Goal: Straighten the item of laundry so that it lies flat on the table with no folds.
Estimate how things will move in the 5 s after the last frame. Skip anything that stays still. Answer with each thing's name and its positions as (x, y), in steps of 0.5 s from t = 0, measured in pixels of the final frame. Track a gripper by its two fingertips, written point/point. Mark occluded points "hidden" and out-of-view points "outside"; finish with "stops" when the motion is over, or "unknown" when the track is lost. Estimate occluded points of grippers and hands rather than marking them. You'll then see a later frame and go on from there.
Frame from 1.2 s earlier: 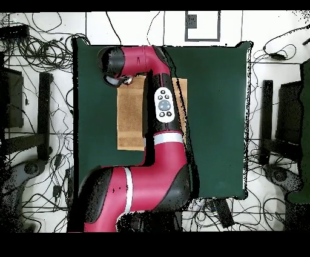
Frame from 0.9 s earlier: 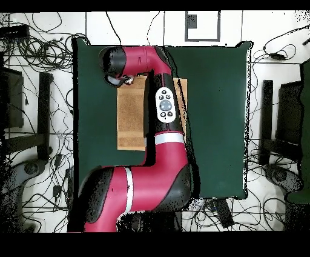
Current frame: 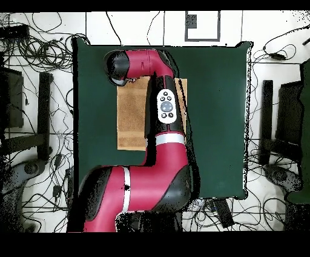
gripper: (127, 70)/(135, 75) (127, 72)/(135, 76) (123, 72)/(131, 77) (120, 72)/(128, 77) (120, 72)/(128, 77) (126, 71)/(134, 76) (129, 71)/(137, 76) (131, 71)/(139, 76) (132, 71)/(141, 76) stops

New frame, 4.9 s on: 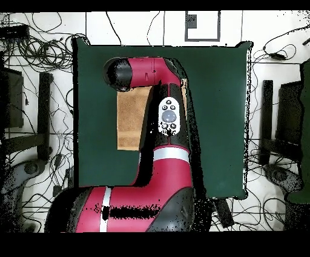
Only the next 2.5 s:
gripper: (134, 69)/(143, 74) (132, 69)/(140, 74) (132, 69)/(140, 74) (131, 61)/(140, 66) (132, 54)/(142, 59) (134, 51)/(143, 57)

